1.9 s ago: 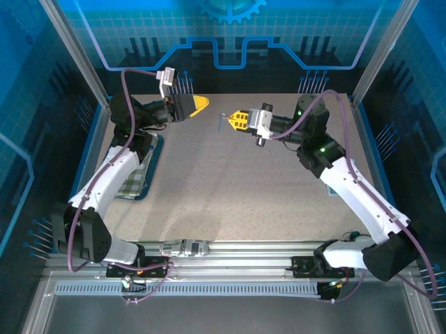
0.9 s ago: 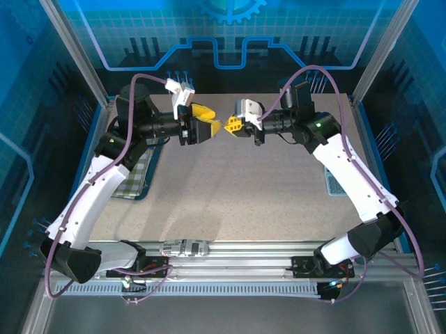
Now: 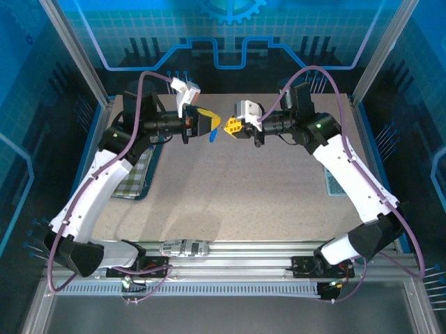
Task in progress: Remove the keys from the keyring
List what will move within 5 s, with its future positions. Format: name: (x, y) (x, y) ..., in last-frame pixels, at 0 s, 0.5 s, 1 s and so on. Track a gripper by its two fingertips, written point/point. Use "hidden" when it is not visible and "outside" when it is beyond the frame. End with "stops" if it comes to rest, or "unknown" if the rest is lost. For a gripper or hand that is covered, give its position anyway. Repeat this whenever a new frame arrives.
keyring with blue tag: (214, 134) (217, 128) (216, 122) (216, 127) (217, 135) (216, 135) (217, 135) (214, 128) (213, 126) (214, 132) (215, 137)
robot's left gripper: (220, 120)/(220, 120) (222, 115)/(222, 115) (214, 110)/(217, 111) (201, 105)/(207, 109) (213, 116)/(219, 122) (216, 122)/(220, 127) (218, 123)/(218, 123) (219, 115)/(219, 115) (214, 113)/(217, 114) (203, 112)/(209, 116) (212, 122)/(218, 127)

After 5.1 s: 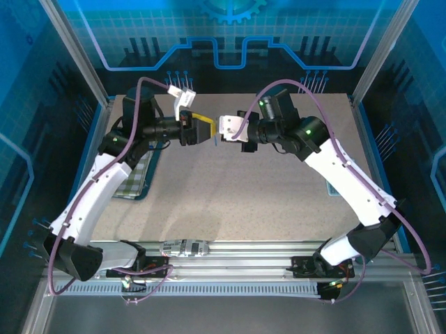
keyring with blue tag: (215, 138) (214, 138) (213, 138) (210, 133) (210, 127) (201, 138) (206, 166) (210, 174) stops
small metal key: (220, 133) (219, 134) (220, 134) (215, 130) (212, 126) (252, 135) (256, 150) (256, 164) (261, 173) stops
robot's left gripper: (213, 123)/(218, 127) (214, 127)/(217, 129) (215, 127)/(215, 127) (215, 122)/(215, 122) (209, 117)/(209, 117) (200, 136)/(200, 136) (204, 156)/(204, 156) (199, 162)/(205, 160) (182, 165)/(201, 160) (175, 166)/(195, 160) (142, 154)/(168, 152)
robot's right gripper: (223, 134)/(223, 134) (222, 136)/(222, 135) (222, 135)/(222, 134) (218, 132)/(218, 131) (213, 127)/(213, 126) (253, 135)/(253, 134) (257, 154)/(258, 153) (255, 161)/(255, 161) (260, 170)/(260, 170) (262, 160)/(283, 162) (288, 143)/(314, 141)

